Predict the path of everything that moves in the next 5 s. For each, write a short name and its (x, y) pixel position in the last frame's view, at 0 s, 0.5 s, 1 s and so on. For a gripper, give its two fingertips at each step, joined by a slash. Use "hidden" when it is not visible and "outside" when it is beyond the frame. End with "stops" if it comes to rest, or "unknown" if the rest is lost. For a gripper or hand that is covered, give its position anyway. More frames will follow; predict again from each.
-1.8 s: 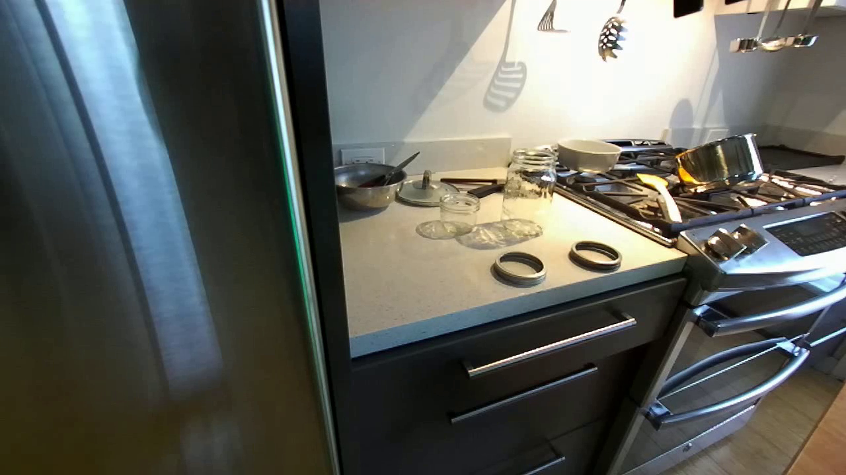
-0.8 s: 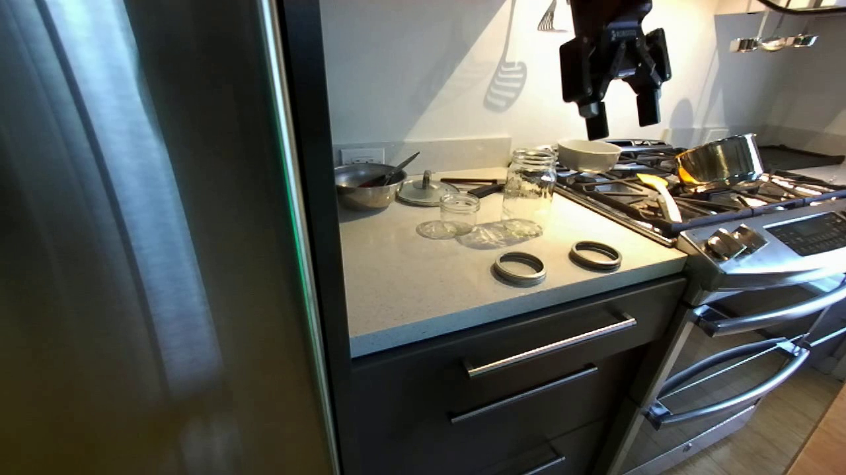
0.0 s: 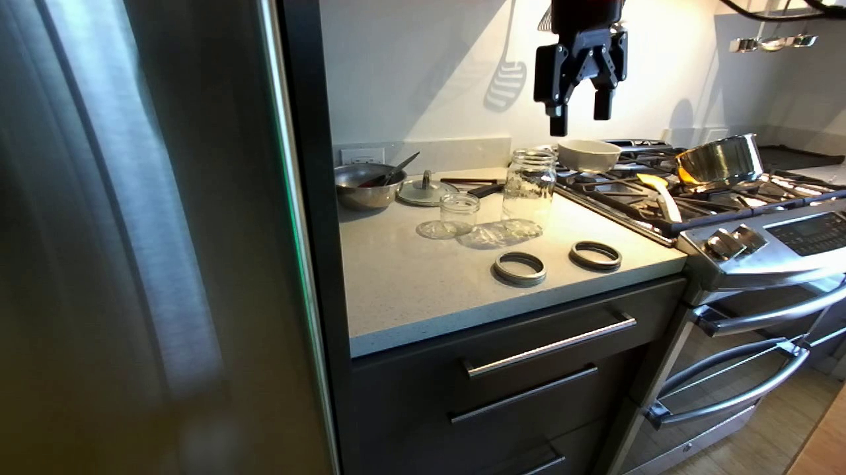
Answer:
gripper: (600, 120)/(561, 135) (586, 167)/(551, 183) (589, 175)/(555, 191) (584, 193)/(549, 207) (585, 218)/(553, 232) (580, 232)/(548, 244) (566, 245)/(534, 255) (553, 254)/(529, 261) (552, 257)/(527, 264) (545, 261)/(529, 266) (544, 262)/(530, 266)

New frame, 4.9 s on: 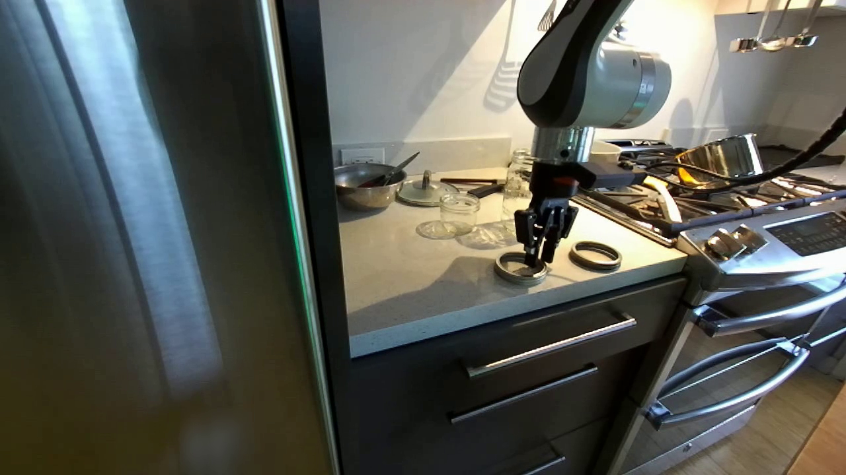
silver metal jar ring: (521, 269) (521, 269) (525, 259) (524, 241) (517, 223) (495, 201) (483, 192) (481, 183) (481, 176) (481, 183) (475, 189)
gripper: (544, 262)/(530, 266) (543, 263)/(530, 266) (539, 265)/(535, 266) (537, 263)/(535, 264) (527, 235)/(526, 235) (507, 207)/(505, 208) (491, 197)/(490, 198) (495, 184)/(493, 185) (492, 171)/(490, 173) (494, 172)/(493, 174) (484, 179)/(482, 181)

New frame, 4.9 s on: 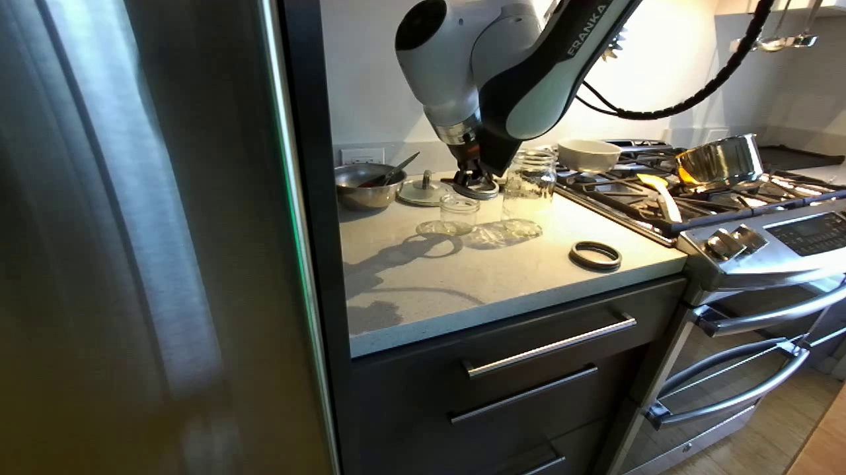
silver metal jar ring: (476, 189) (468, 192) (468, 193) (467, 194) (464, 196) stops
gripper: (485, 178)/(484, 180) (478, 182)/(477, 184) (479, 181)/(478, 184) (476, 184)/(475, 186) (473, 185)/(472, 187) (472, 186)/(471, 188) (472, 188)/(471, 190) (471, 187)/(470, 189) (468, 188)/(467, 190) (469, 188)/(468, 190) (472, 182)/(467, 194)

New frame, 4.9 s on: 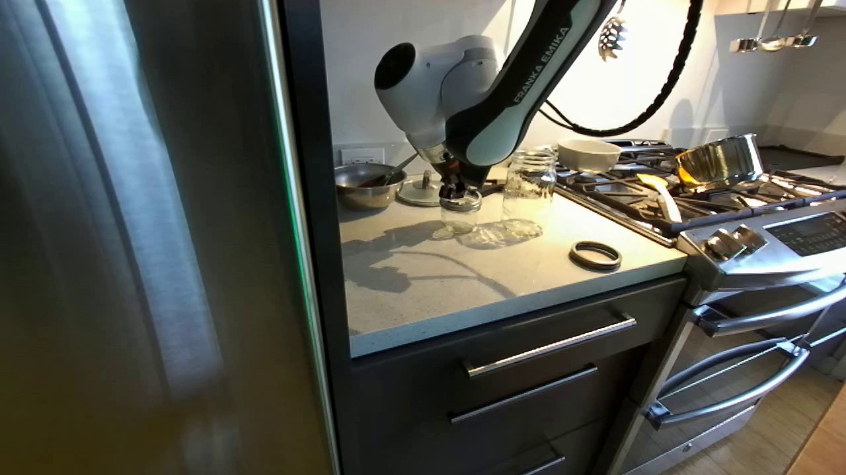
gripper: (471, 185)/(468, 192) (474, 173)/(462, 200) (475, 169)/(462, 196) (476, 165)/(461, 193) (480, 163)/(463, 192) (486, 160)/(468, 192) (489, 156)/(469, 189) (491, 154)/(471, 186) (498, 154)/(478, 187) stops

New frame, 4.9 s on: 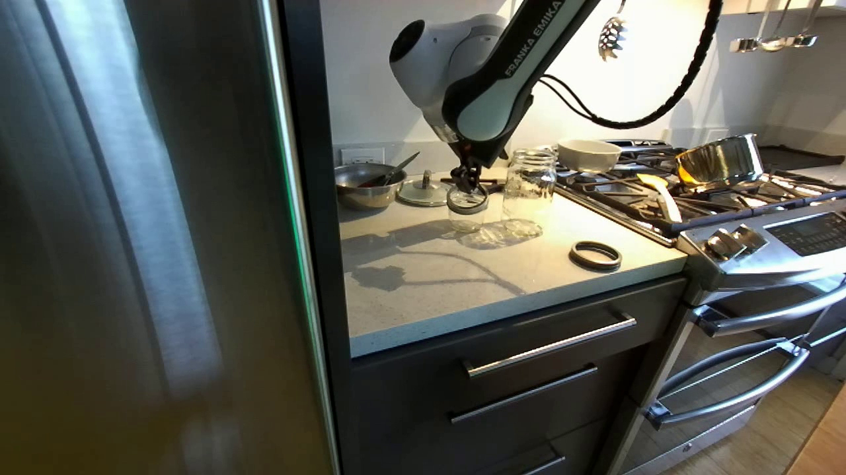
gripper: (502, 158)/(482, 191) (502, 152)/(480, 184) (507, 150)/(486, 182) (509, 155)/(488, 187) (506, 163)/(486, 196) (504, 161)/(484, 193) (503, 142)/(477, 171) (531, 132)/(497, 155) (571, 144)/(537, 163) (598, 172)/(574, 189) (616, 220)/(601, 234)

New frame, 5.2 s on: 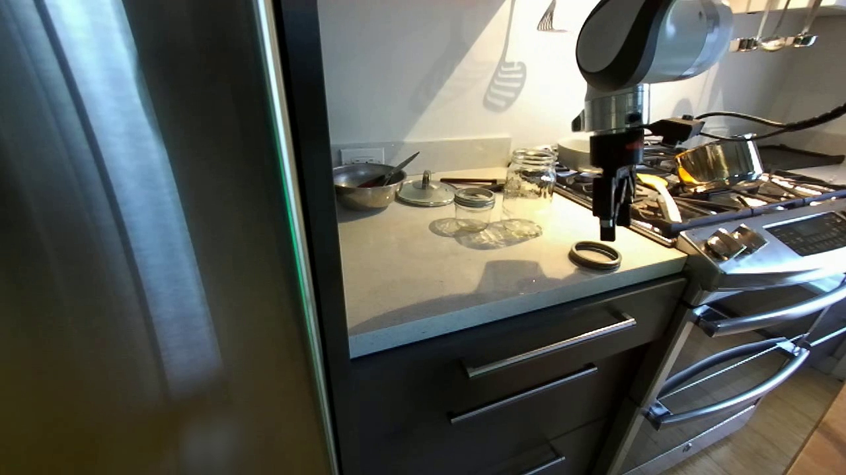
dark metal jar ring: (595, 256) (595, 256) (595, 256) (595, 256) (595, 256) (595, 256) (595, 256) (593, 253) (592, 247) (594, 221) (601, 176)
gripper: (622, 227)/(608, 241) (621, 226)/(608, 240) (629, 229)/(618, 242) (615, 243)/(605, 252) (608, 241)/(598, 249) (603, 245)/(601, 248) (608, 243)/(599, 250) (603, 248)/(602, 249) (602, 246)/(600, 247) (603, 216)/(602, 217) (612, 167)/(611, 168)

